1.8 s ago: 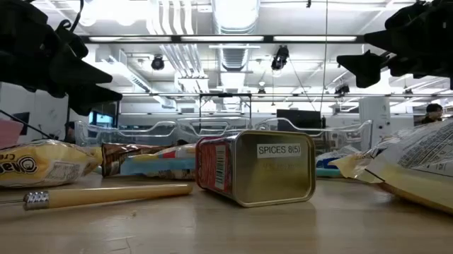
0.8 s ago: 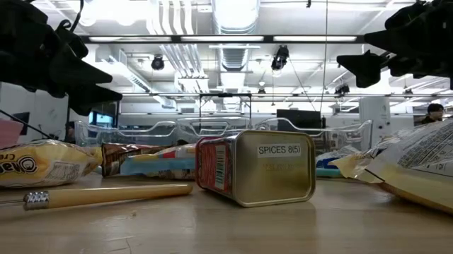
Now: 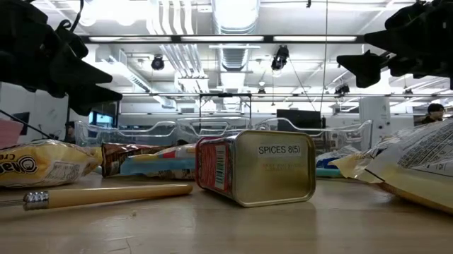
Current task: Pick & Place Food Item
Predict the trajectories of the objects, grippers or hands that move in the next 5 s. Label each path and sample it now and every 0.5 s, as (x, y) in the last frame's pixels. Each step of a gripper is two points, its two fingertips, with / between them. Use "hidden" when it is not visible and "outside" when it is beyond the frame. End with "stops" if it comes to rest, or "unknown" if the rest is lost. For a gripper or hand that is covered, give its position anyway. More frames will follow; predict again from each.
robot's left gripper: (120, 98)/(109, 82) (121, 98)/(110, 81) (128, 60)/(120, 31) (135, 33)/(131, 2) (153, 21)/outside (153, 21)/outside (138, 28)/outside (135, 29)/outside stops
robot's right gripper: (362, 40)/(336, 61) (362, 40)/(336, 61) (362, 40)/(336, 61) (352, 46)/(333, 64) (353, 11)/(334, 49) (346, 38)/(348, 70) (347, 80)/(365, 105) (343, 98)/(370, 120) (337, 122)/(361, 146) (337, 148)/(363, 172) (323, 158)/(345, 174)

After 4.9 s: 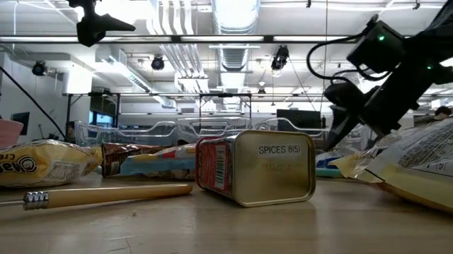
dark blue and white snack bag: (340, 158) (338, 157) (338, 146) (327, 107) (319, 77) (321, 106) (323, 135) (328, 148) (328, 152) stops
robot's right gripper: (325, 156)/(350, 174) (325, 163)/(336, 170) (326, 148)/(326, 149) (312, 97)/(313, 98) (317, 73)/(317, 74) (313, 103)/(314, 104) (310, 135)/(311, 135) (320, 149)/(321, 149) (322, 149)/(323, 149) (320, 150)/(327, 149) (318, 137)/(328, 137)

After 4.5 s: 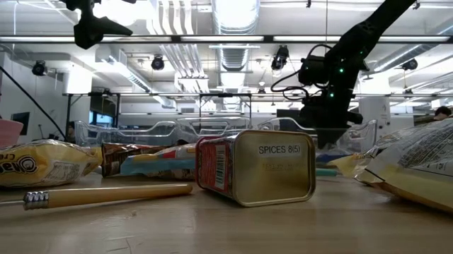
light blue snack pouch: (173, 162) (173, 162) (173, 162) (173, 162) (173, 162) (173, 162) (173, 162) (176, 163) (188, 152) (201, 141) (220, 95)
robot's left gripper: (132, 34)/(135, 4) (132, 33)/(134, 3) (139, 45)/(141, 14) (160, 58)/(154, 34) (161, 64)/(145, 53) (155, 121)/(132, 127) (177, 140)/(162, 160) (182, 156)/(166, 178) (178, 166)/(178, 166) (198, 126)/(198, 127) (210, 57)/(210, 57)
robot's right gripper: (320, 150)/(327, 149) (318, 137)/(328, 137) (312, 101)/(318, 104) (317, 89)/(324, 94) (314, 63)/(321, 72) (321, 55)/(327, 65) (328, 61)/(332, 69) (329, 61)/(332, 69) (329, 61)/(332, 69) (331, 56)/(331, 64) (338, 20)/(326, 30)

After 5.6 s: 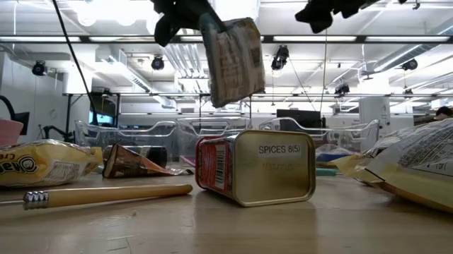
light blue snack pouch: (233, 61) (240, 51) (242, 47) (241, 47) (239, 47) (241, 49) (263, 59) (293, 94) (302, 124) (302, 134) (303, 138)
robot's left gripper: (225, 29)/(225, 29) (232, 16)/(232, 16) (235, 17)/(235, 17) (236, 17)/(236, 17) (236, 16)/(236, 16) (235, 19)/(239, 9) (235, 21)/outside (235, 22)/outside stops
robot's right gripper: (309, 5)/(295, 18) (287, 7)/(273, 20) outside/(257, 14) (247, 6)/(239, 21) (242, 15)/(241, 16) (247, 21)/(247, 21) (265, 33)/(265, 33) (295, 69)/(295, 69) (300, 103)/(300, 103) (307, 124)/(307, 124) (309, 127)/(309, 127)

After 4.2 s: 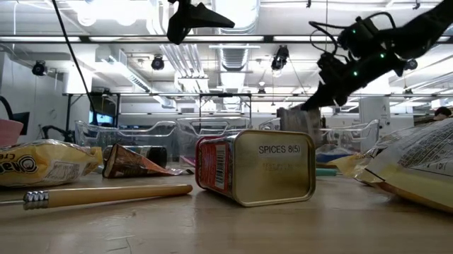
light blue snack pouch: (301, 132) (302, 136) (304, 140) (306, 144) (306, 144) (306, 144) (306, 144) (306, 144) (306, 145) (306, 146) (306, 151)
robot's right gripper: (301, 110)/(301, 110) (308, 125)/(308, 125) (308, 126)/(308, 126) (309, 127)/(310, 127) (309, 127)/(309, 127) (309, 127)/(309, 127) (309, 127)/(309, 127) (309, 127)/(309, 127) (308, 126)/(311, 129) (307, 123)/(312, 128) (304, 106)/(309, 113)

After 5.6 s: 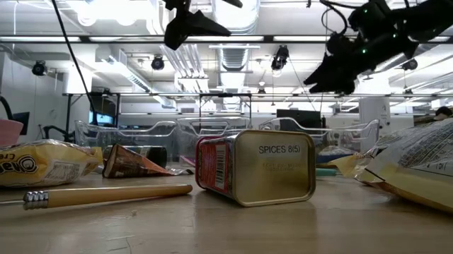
brown and orange snack packet: (142, 163) (142, 163) (142, 163) (142, 163) (142, 163) (142, 163) (142, 163) (142, 163) (139, 162) (134, 164) (157, 118)
yellow snack bag with black logo: (42, 164) (42, 164) (42, 164) (42, 164) (42, 164) (42, 164) (42, 164) (42, 164) (42, 164) (39, 164) (31, 164)
robot's left gripper: (229, 34)/(241, 7) (215, 51)/(224, 23) (150, 92)/(156, 81) (119, 121)/(119, 112) (130, 139)/(135, 128) (131, 146)/(138, 132) (126, 161)/(136, 152) (121, 176)/(127, 173) (121, 177)/(124, 175) (111, 176)/(112, 174) (144, 118)/(144, 111)
robot's right gripper: (304, 84)/(308, 92) (312, 48)/(311, 63) (310, 26)/(311, 43) (308, 26)/(311, 43) (307, 27)/(310, 45) (307, 27)/(310, 45) (307, 27)/(310, 45) (307, 27)/(310, 45) (307, 27)/(310, 45) (307, 27)/(310, 45) (310, 8)/(306, 26)

